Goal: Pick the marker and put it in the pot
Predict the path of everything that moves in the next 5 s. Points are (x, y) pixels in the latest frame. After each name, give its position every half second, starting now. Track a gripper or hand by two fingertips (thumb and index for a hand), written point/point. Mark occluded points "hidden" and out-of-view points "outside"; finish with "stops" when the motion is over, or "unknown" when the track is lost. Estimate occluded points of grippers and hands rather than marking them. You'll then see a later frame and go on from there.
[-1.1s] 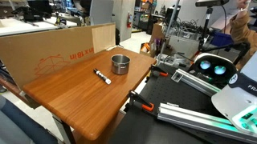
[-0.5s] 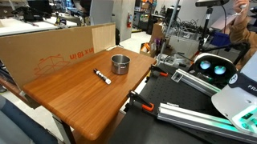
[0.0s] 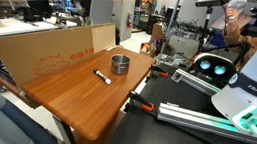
black and white marker: (102, 76) (102, 76) (102, 76) (102, 76) (102, 76) (102, 76) (102, 76) (100, 77) (96, 77) (91, 70) (90, 54)
human hand: (235, 10)/(227, 11) (219, 27)/(211, 27) (211, 38)/(204, 43) (210, 44)/(204, 47) outside outside outside outside outside (214, 43)/(206, 45) (219, 37)/(211, 38)
gripper: outside (147, 18)/(131, 9) (115, 39)/(90, 36) (100, 53)/(75, 53) (102, 62)/(81, 65) (104, 67)/(85, 72) (104, 70)/(86, 77) (99, 72)/(89, 76) (98, 72)/(93, 74) (90, 66)/(85, 68) (87, 46)/(82, 47)

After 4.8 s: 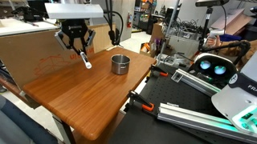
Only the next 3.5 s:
black and white marker: (85, 59) (96, 46) (110, 45) (116, 50) (119, 57) (119, 60) stops
human hand: (218, 37)/(208, 38) (222, 36)/(214, 37) (227, 40)/(221, 41) (229, 42)/(222, 42) (228, 43)/(221, 42) (230, 38)/(221, 39) (229, 27)/(219, 29) (224, 27)/(215, 30)
gripper: (85, 54)/(80, 55) (96, 40)/(91, 40) (109, 36)/(105, 36) (117, 43)/(113, 43) (122, 50)/(117, 51) (125, 50)/(114, 52) (130, 56)/(113, 59) (126, 34)/(104, 31)

